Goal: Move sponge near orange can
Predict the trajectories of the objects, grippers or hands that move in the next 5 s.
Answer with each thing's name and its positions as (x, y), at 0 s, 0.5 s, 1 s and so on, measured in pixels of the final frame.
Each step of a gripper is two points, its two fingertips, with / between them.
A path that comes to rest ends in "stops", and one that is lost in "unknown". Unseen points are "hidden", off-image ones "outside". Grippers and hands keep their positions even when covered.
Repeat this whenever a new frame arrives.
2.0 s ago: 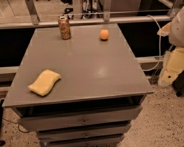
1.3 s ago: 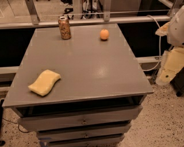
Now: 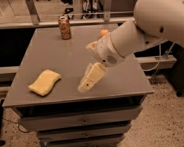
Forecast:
yellow sponge: (45, 83) (45, 83) (45, 83) (45, 82) (44, 80) (43, 81) (41, 82) (40, 83) (49, 72) (62, 57) (64, 57)
robot gripper: (81, 90)/(87, 47) (60, 94)/(65, 51) (51, 95)/(56, 55) (50, 94)/(55, 60) (48, 89)/(52, 70) (49, 89)/(52, 71) (49, 87)/(51, 73) (49, 86)/(50, 74) (59, 75)/(60, 65) (72, 60)/(73, 49) (74, 59)/(74, 48)

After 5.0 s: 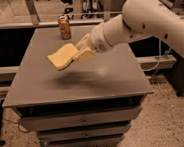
yellow sponge: (64, 57) (79, 48) (90, 42) (84, 39) (81, 37) (80, 36) (79, 36) (78, 34) (77, 35) (77, 37) (76, 39)
robot gripper: (74, 59)/(74, 48) (88, 52)/(89, 40) (98, 45)/(99, 34) (91, 43)/(93, 33) (88, 40)/(90, 32) (86, 39)/(88, 31) (85, 38)/(87, 31) (83, 37)/(85, 30) (84, 38)/(87, 26) (84, 42)/(91, 23) (85, 45)/(95, 19)

